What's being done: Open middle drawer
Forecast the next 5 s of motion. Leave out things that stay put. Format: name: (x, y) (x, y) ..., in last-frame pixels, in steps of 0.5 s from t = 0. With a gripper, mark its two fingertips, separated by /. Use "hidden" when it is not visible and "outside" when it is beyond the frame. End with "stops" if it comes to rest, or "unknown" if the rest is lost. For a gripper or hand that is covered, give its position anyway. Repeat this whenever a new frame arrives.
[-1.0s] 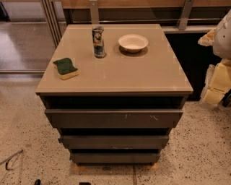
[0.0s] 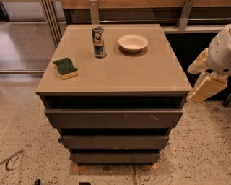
robot gripper: (188, 70)/(188, 99) (168, 108)/(167, 115) (161, 119)/(160, 123) (161, 124)/(161, 128) (163, 137)/(163, 141) (160, 144)/(160, 147) (160, 147)/(160, 150) (157, 150)/(156, 154) (151, 154)/(151, 160) (152, 137)/(151, 173) (149, 132)/(147, 171)

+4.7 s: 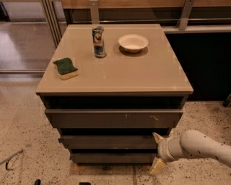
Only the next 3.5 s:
gray middle drawer: (114, 141) (114, 141) (114, 141) (114, 141) (114, 141) (114, 143) (114, 146) (114, 148)
robot gripper: (153, 133)/(152, 174) (147, 132)/(145, 169) (144, 131)/(142, 168) (143, 132)/(142, 168) (143, 132)/(142, 169) (144, 135)/(143, 171) (145, 138)/(146, 175) (146, 141)/(147, 177)

